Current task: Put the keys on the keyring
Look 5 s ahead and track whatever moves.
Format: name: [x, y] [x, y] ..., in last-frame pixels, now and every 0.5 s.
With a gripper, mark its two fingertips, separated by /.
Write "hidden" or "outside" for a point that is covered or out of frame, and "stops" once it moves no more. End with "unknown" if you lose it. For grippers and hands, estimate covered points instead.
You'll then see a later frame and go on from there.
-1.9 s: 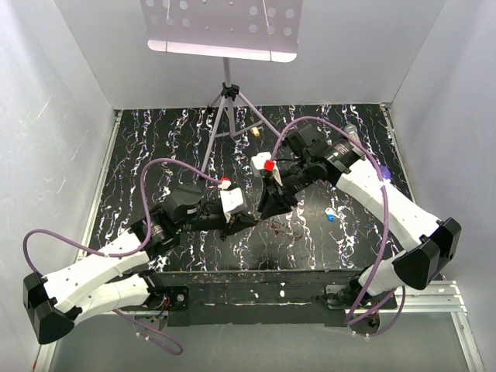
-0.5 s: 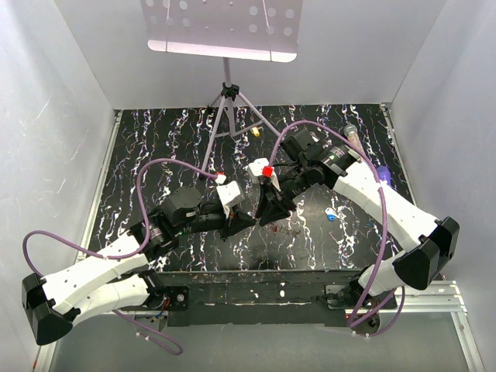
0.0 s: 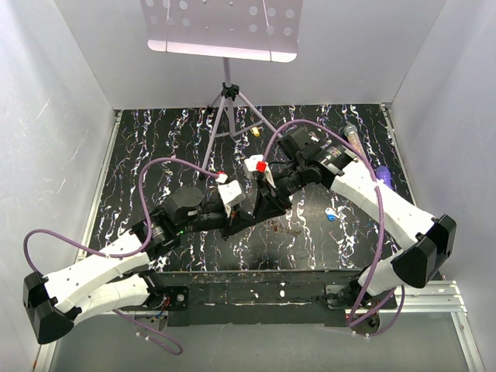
large metal keyring: [278, 228] [277, 227] [258, 230] [262, 239] [264, 240] [265, 239] [263, 241] [259, 243] [259, 243] [263, 241] [266, 238]
key with red tag: [275, 227] [274, 226] [264, 234] [261, 245] [264, 246] [268, 246] [265, 248] [261, 249] [267, 247] [271, 244] [275, 240]
robot's left gripper: [256, 220]/[256, 222] [255, 220]/[256, 222] [250, 211]/[258, 227] [244, 211]/[252, 226] [253, 214]/[258, 225] [257, 216]/[260, 222] [260, 217]/[262, 222] stops
robot's right gripper: [255, 221]/[253, 216] [254, 219]/[253, 218] [255, 220]/[255, 220] [260, 221]/[260, 221] stops

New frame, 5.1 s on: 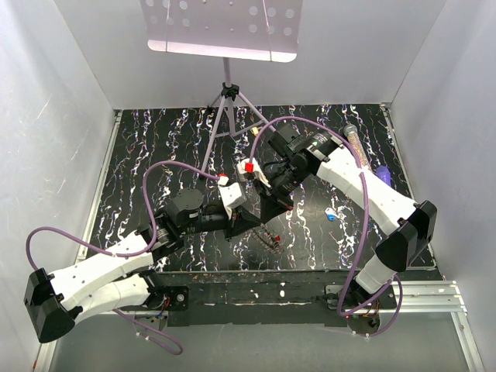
key with red tag: [276, 239] [268, 236] [274, 233] [277, 229] [277, 229] [277, 229] [276, 229] [275, 230] [271, 235] [267, 243] [270, 245]
robot's left gripper: [260, 221]/[261, 223] [255, 221]/[256, 222] [255, 218]/[256, 220] [256, 215]/[257, 217] [256, 214]/[257, 215] [257, 213]/[257, 215] [256, 213]/[257, 215] [256, 212]/[257, 214] [242, 199]/[251, 222] [249, 205]/[261, 226] [255, 202]/[260, 214]
robot's right gripper: [261, 222]/[261, 222] [263, 219]/[262, 214] [267, 218]/[264, 210] [265, 211]/[261, 202] [262, 211]/[260, 207] [261, 213]/[260, 210] [260, 214]/[259, 212] [259, 213]/[259, 213] [262, 215]/[262, 215] [269, 218]/[269, 218] [270, 220]/[270, 220]

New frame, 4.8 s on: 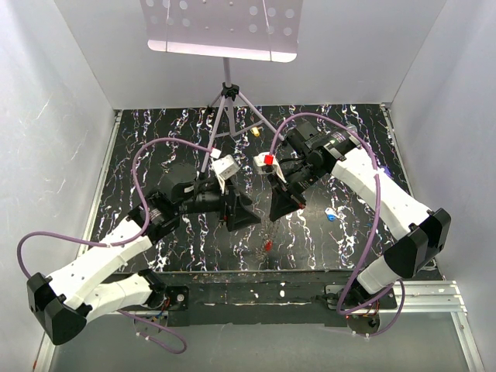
large metal keyring: [267, 239] [267, 234] [267, 235] [265, 239] [269, 236] [266, 235] [263, 231] [264, 228] stops
key with red tag: [268, 246] [274, 244] [271, 245] [265, 246] [273, 244] [273, 244] [269, 242] [273, 238] [274, 234] stops
robot's left gripper: [252, 203]/[261, 219] [256, 209]/[259, 217] [261, 208]/[262, 217] [264, 212]/[266, 219] [266, 216]/[267, 219] [266, 218]/[267, 219] [260, 214]/[260, 216] [259, 209]/[260, 211] [260, 206]/[260, 208] [260, 205]/[260, 206] [255, 203]/[257, 210]
robot's right gripper: [270, 219]/[270, 219] [269, 220]/[269, 220] [268, 220]/[268, 220] [266, 219]/[266, 219] [266, 219]/[266, 219] [268, 220]/[267, 217] [280, 217]/[275, 206] [271, 207]/[267, 199] [265, 209]/[264, 206] stops

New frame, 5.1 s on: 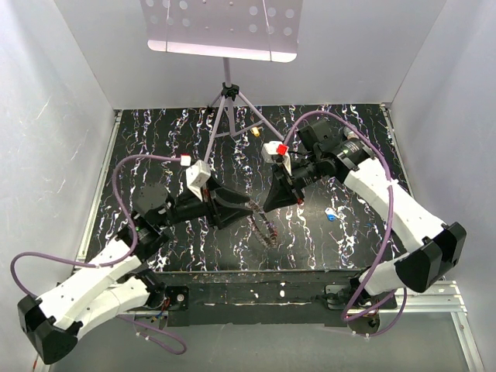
key with red tag: [274, 234] [268, 238] [266, 239] [268, 240] [269, 240] [269, 240] [269, 240] [266, 239] stops
robot's left gripper: [250, 198]/[253, 208] [253, 201]/[256, 210] [259, 203]/[261, 210] [261, 205]/[263, 212] [263, 210]/[264, 212] [264, 212]/[264, 214] [258, 213]/[259, 215] stops
robot's right gripper: [263, 209]/[263, 209] [265, 213]/[265, 213] [265, 214]/[265, 214] [264, 213]/[264, 213] [264, 213]/[264, 213] [264, 213]/[264, 213] [268, 213]/[265, 202] [288, 211]/[283, 196] [289, 210]/[285, 196] [302, 207]/[302, 194] [330, 198]/[339, 195]

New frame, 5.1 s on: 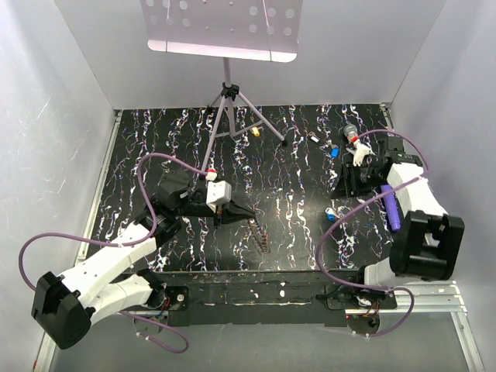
large metal keyring: [258, 233] [257, 233] [257, 234] [257, 235] [257, 234] [257, 234] [257, 233] [257, 233] [257, 233] [257, 231] [256, 219]
key with red tag: [264, 239] [262, 239] [262, 240] [262, 241] [262, 240] [262, 240] [262, 239] [262, 239] [262, 239] [262, 237] [263, 227]
key with blue tag: [330, 214] [330, 214] [330, 214] [330, 214] [330, 214] [330, 214] [330, 214] [330, 214] [330, 214] [326, 201] [314, 186]
robot's left gripper: [256, 214]/[255, 216] [255, 215]/[255, 217] [255, 216]/[255, 218] [255, 217]/[255, 219] [255, 216]/[255, 218] [256, 216]/[256, 217] [256, 216]/[256, 217] [256, 216]/[256, 217] [256, 216]/[256, 217] [255, 215]/[255, 217] [253, 198]/[253, 200]
robot's right gripper: [331, 196]/[339, 196] [331, 197]/[336, 198] [330, 201]/[335, 202] [327, 204]/[330, 204] [327, 204]/[329, 204] [326, 203]/[328, 203] [326, 204]/[328, 204] [327, 205]/[328, 205] [328, 205]/[328, 205] [325, 204]/[325, 204] [324, 152]/[324, 152]

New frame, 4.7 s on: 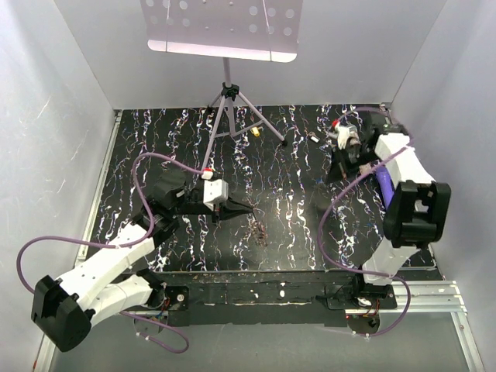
large metal keyring: [257, 227] [256, 212] [249, 219] [252, 220] [257, 224] [259, 224] [259, 222] [259, 221] stops
key with red tag: [261, 234] [264, 222] [257, 229] [260, 228] [263, 232] [266, 233] [267, 232] stops
key with blue tag: [322, 184] [307, 187] [287, 217] [278, 216] [270, 214] [265, 211] [264, 211] stops
robot's left gripper: [254, 209]/[254, 210] [252, 196]/[252, 198] [247, 205]/[247, 208] [251, 208]/[251, 210] [254, 210]/[254, 212] [253, 207]/[254, 209] stops
robot's right gripper: [325, 182]/[325, 182] [313, 178]/[313, 178] [288, 212]/[288, 212] [280, 210]/[280, 210] [271, 210]/[271, 210] [267, 209]/[267, 209] [263, 210]/[263, 210] [263, 209]/[263, 209] stops

